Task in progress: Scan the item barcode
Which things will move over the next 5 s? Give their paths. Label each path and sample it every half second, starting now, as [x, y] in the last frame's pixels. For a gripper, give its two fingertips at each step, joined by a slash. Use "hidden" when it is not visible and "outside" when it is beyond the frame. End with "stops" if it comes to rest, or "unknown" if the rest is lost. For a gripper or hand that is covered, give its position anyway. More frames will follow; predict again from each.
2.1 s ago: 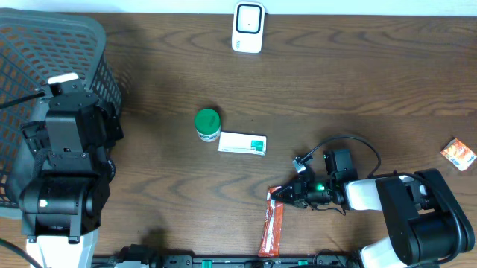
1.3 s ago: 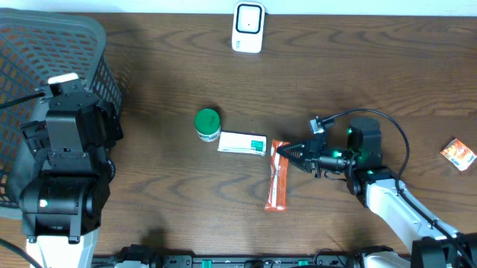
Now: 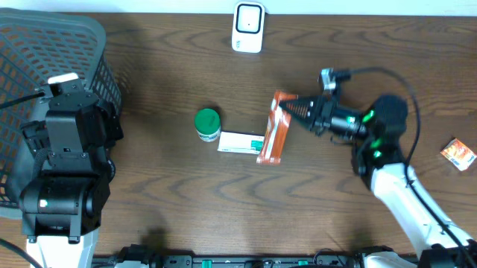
red snack bar wrapper: [277, 127] [280, 66] [262, 10] hidden [257, 22] [245, 27] [254, 35] [320, 56] [425, 129] [436, 162] [434, 162]
robot's right gripper: [279, 103]/[279, 103] [277, 44]/[277, 44] [260, 2]/[260, 2] outside [233, 19]/[233, 19] [214, 22]/[214, 21] [224, 34]/[224, 34] [361, 25]/[361, 25] [444, 117]/[444, 117] [422, 86]/[456, 107] [300, 101]/[327, 88]

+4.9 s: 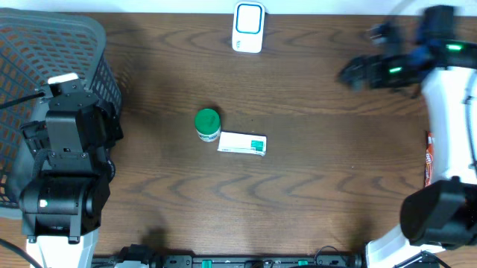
white and green box: [242, 144] [242, 144] [242, 144] [242, 144] [242, 144] [242, 144] [242, 147] [245, 141] [248, 123] [249, 96] [251, 54]
robot's right gripper: [330, 80]/[362, 76] [264, 138]/[282, 114] [250, 127]/[279, 135] [239, 115]/[268, 130] [244, 157]/[263, 129] [247, 155]/[260, 129] [252, 151]/[255, 144] [255, 149]/[259, 145] [258, 155]/[261, 152] [256, 120]/[261, 115] [261, 65]/[268, 59]

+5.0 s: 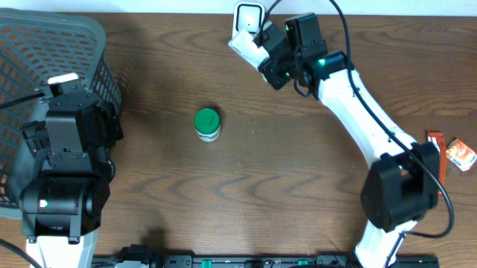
white and green box: [251, 54] hidden [268, 13] [321, 39] [374, 65] [407, 88] [427, 108] [446, 128] [450, 132] stops
robot's right gripper: [261, 65]/[268, 59] [271, 18]/[278, 12] [275, 21]/[280, 15] [282, 37]/[286, 30] [353, 59]/[362, 55] [431, 123]/[441, 126] [432, 119]/[462, 142] [293, 77]/[322, 87] [220, 95]/[239, 126] [215, 95]/[223, 128] [208, 100]/[216, 133]

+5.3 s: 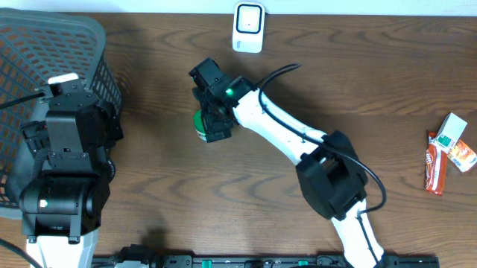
white jar with green lid: [207, 125] [208, 128] [209, 130] [237, 138] [252, 139] [255, 139] [255, 139] [253, 140] [252, 142] [250, 144] [249, 147]
robot's right gripper: [200, 100]/[208, 134] [201, 116]/[207, 140] [202, 124]/[212, 143] [225, 140]/[246, 145] [244, 147]/[267, 139] [244, 145]/[270, 142] [239, 141]/[269, 139] [239, 144]/[269, 142] [240, 145]/[266, 143] [237, 149]/[260, 147] [237, 150]/[259, 147]

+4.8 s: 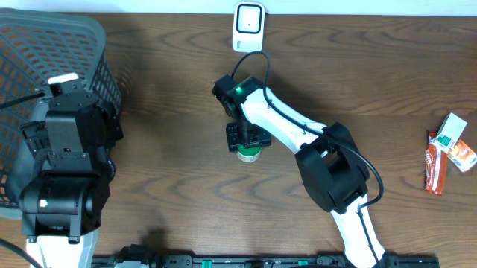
white jar with green lid: [249, 146] [250, 148] [259, 146] [257, 136] [237, 92] [239, 34] [247, 15] [280, 26] [332, 41] [385, 56] [404, 86]
robot's right gripper: [237, 150]/[258, 147] [238, 152]/[259, 148] [240, 152]/[261, 155] [245, 146]/[264, 157] [225, 104]/[239, 109] [223, 30]/[241, 30] [235, 11]/[254, 10] [241, 12]/[260, 11] [246, 23]/[265, 21] [349, 35]/[377, 38] [401, 84]/[424, 96]

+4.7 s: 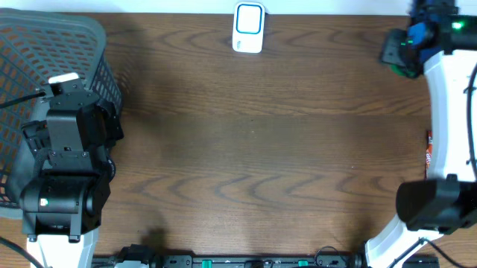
white jar with green lid: [406, 62] [402, 103] [417, 119] [431, 125] [437, 127] stops
small orange packet: hidden [461, 155] [463, 155] hidden [473, 162] stops
robot's right gripper: [393, 54]/[420, 62] [394, 96]/[415, 108] [405, 116]/[426, 127] [425, 119]/[455, 142] outside outside outside [387, 220]/outside outside outside outside

